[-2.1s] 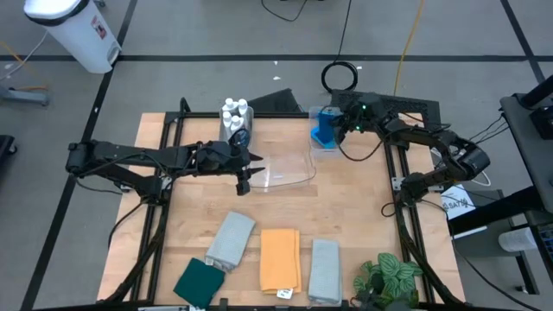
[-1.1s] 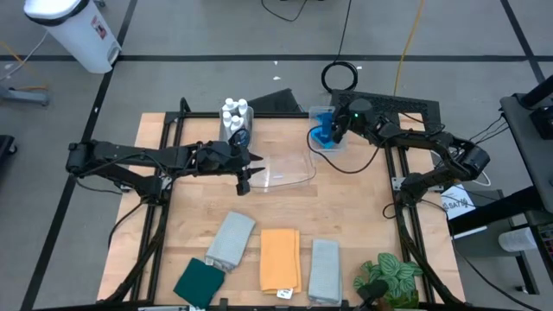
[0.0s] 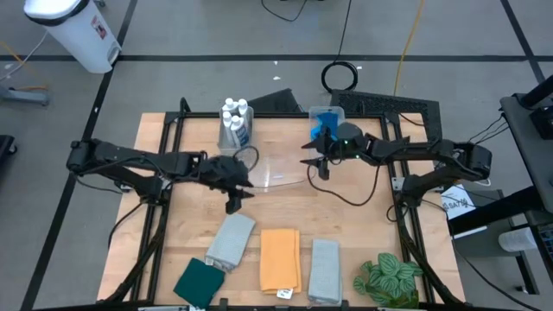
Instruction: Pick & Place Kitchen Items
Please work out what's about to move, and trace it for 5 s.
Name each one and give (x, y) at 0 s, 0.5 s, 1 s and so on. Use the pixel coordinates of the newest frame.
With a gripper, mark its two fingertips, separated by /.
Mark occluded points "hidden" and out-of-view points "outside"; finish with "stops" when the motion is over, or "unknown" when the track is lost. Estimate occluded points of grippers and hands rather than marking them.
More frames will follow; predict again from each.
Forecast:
robot's left gripper: (254, 186)/(254, 195) (262, 194)/(261, 208) (271, 180)/(272, 194) (269, 170)/(273, 182) (265, 160)/(271, 170) (264, 158)/(270, 165) (268, 163)/(275, 172) (272, 209)/(273, 220) (242, 216)/(242, 228) (237, 206)/(237, 218) (236, 209)/(234, 220)
robot's right gripper: (300, 158)/(301, 146) (300, 160)/(300, 147) (315, 151)/(316, 138) (328, 152)/(330, 140) (341, 170)/(340, 157) (345, 177)/(344, 164) (345, 178)/(343, 165) (343, 179)/(342, 166) (345, 162)/(348, 149) (348, 153)/(352, 141) (344, 154)/(348, 143)

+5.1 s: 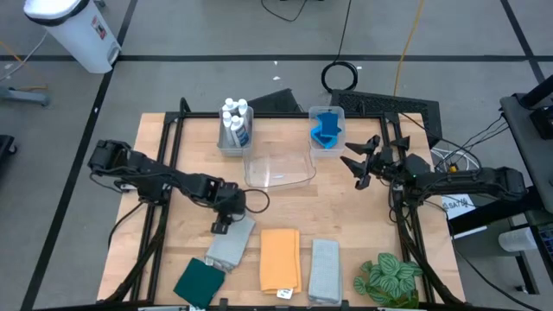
grey folded cloth with tag: (230, 241) (229, 241) (235, 235) (249, 226) (258, 214) (261, 208) (261, 208) (260, 206) (259, 202) (259, 190) (261, 182)
robot's left gripper: (237, 210)/(234, 221) (232, 214)/(228, 223) (233, 213)/(233, 214) (249, 206)/(249, 207) (255, 198)/(254, 199) (255, 194)/(255, 195) (255, 192)/(255, 192) (257, 192)/(257, 193) (262, 193)/(262, 195) (257, 174)/(258, 176) (263, 176)/(263, 185)
robot's right gripper: (344, 154)/(347, 143) (342, 155)/(345, 144) (341, 155)/(344, 144) (336, 157)/(340, 146) (301, 178)/(303, 166) (268, 197)/(268, 185) (264, 205)/(264, 193) (263, 201)/(263, 193) (268, 197)/(268, 196) (275, 183)/(275, 183) (279, 186)/(279, 186)

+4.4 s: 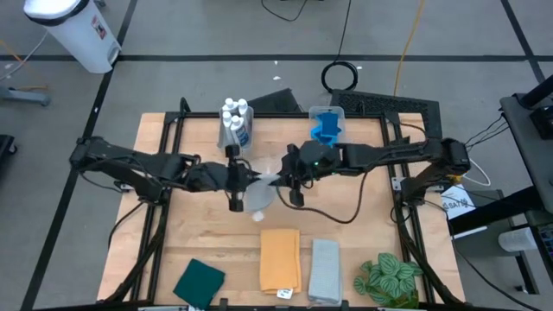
grey folded cloth with tag: (259, 192) (260, 183) (262, 175) (264, 168) (269, 166) (275, 164) (270, 166) (270, 165) (283, 158) (294, 156) (290, 163)
robot's left gripper: (257, 176)/(257, 178) (262, 178)/(262, 184) (240, 142)/(248, 157) (232, 136)/(241, 149) (231, 135)/(240, 148) (232, 136)/(241, 149) (231, 136)/(241, 149) (230, 134)/(241, 146) stops
robot's right gripper: (275, 184)/(275, 184) (279, 186)/(279, 186) (288, 151)/(288, 151) (262, 163)/(262, 163) (275, 159)/(275, 159) (294, 155)/(294, 155) (271, 162)/(271, 162) (288, 158)/(288, 158) (292, 152)/(292, 152) (307, 152)/(307, 152) (288, 162)/(288, 162)

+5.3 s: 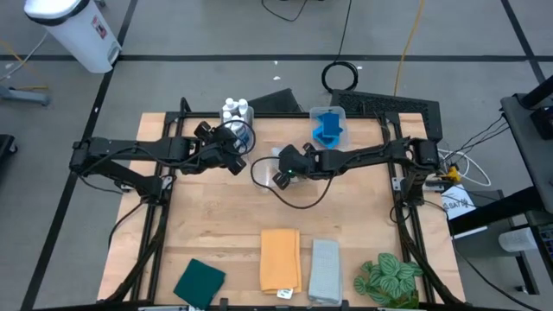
grey folded cloth with tag: (288, 164) (280, 170) (283, 177) (280, 180) (278, 183) (277, 185) (277, 184) (277, 183) (295, 168) (317, 149) (306, 150)
robot's left gripper: (230, 133)/(240, 144) (245, 141)/(252, 155) (264, 145)/(267, 162) (272, 164)/(272, 179) (273, 171)/(273, 177) (269, 174)/(269, 175) (272, 171)/(272, 172) (272, 172)/(272, 173) (271, 171)/(271, 175) (244, 146)/(246, 155) (239, 138)/(242, 147)
robot's right gripper: (283, 162)/(283, 161) (281, 162)/(281, 162) (289, 169)/(289, 169) (281, 172)/(281, 172) (281, 181)/(281, 180) (300, 180)/(300, 169) (287, 184)/(286, 164) (280, 181)/(280, 168) (283, 182)/(283, 182) (319, 136)/(319, 136) (265, 141)/(265, 141)

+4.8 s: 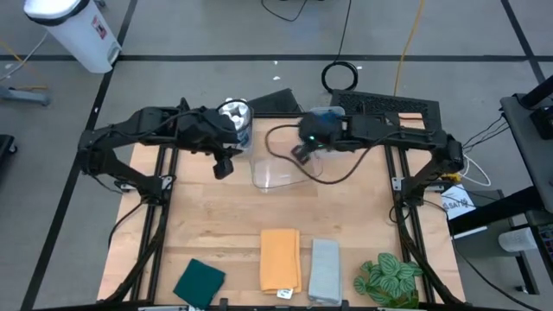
grey folded cloth with tag: (316, 147) (291, 155) (265, 163) (266, 164) (281, 166) (288, 166) stops
dark green folded cloth: (199, 283) (199, 283) (199, 283) (199, 283) (199, 283) (199, 283) (199, 283) (199, 283) (199, 283) (200, 283) (209, 271)
robot's left gripper: (240, 142)/(242, 151) (236, 137)/(239, 146) (234, 137)/(237, 146) (233, 137)/(236, 146) (233, 137)/(236, 145) (233, 137)/(236, 145) (233, 137)/(236, 145) (237, 201)/(237, 210) (213, 267)/(213, 276) (204, 281)/(204, 290) (236, 239)/(236, 247)
robot's right gripper: (302, 137)/(302, 137) (254, 158)/(254, 158) (264, 155)/(264, 155) (281, 156)/(281, 156) (296, 158)/(296, 158) (299, 159)/(301, 157) (299, 154)/(306, 145) (312, 187)/(312, 174) (316, 209)/(314, 195) stops

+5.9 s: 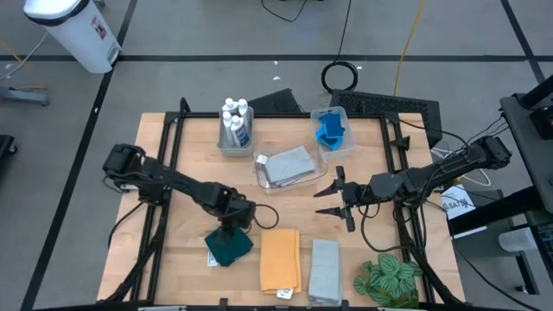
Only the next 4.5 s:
dark green folded cloth: (228, 244) (230, 240) (232, 236) (246, 212) (257, 216) (258, 216) (260, 216) (263, 207) (268, 186) (274, 165)
robot's left gripper: (238, 220)/(233, 233) (233, 227)/(228, 235) (234, 221)/(234, 221) (242, 198)/(242, 198) (252, 203)/(252, 203) (254, 203)/(254, 203) (256, 204)/(256, 205) (258, 200)/(258, 209) (242, 173)/(244, 187) (241, 172)/(244, 186)
robot's right gripper: (316, 209)/(314, 196) (316, 209)/(315, 197) (316, 209)/(315, 197) (305, 198)/(306, 187) (274, 203)/(275, 190) (258, 211)/(259, 198) (259, 209)/(259, 206) (264, 211)/(264, 211) (272, 177)/(272, 177) (288, 148)/(288, 148)

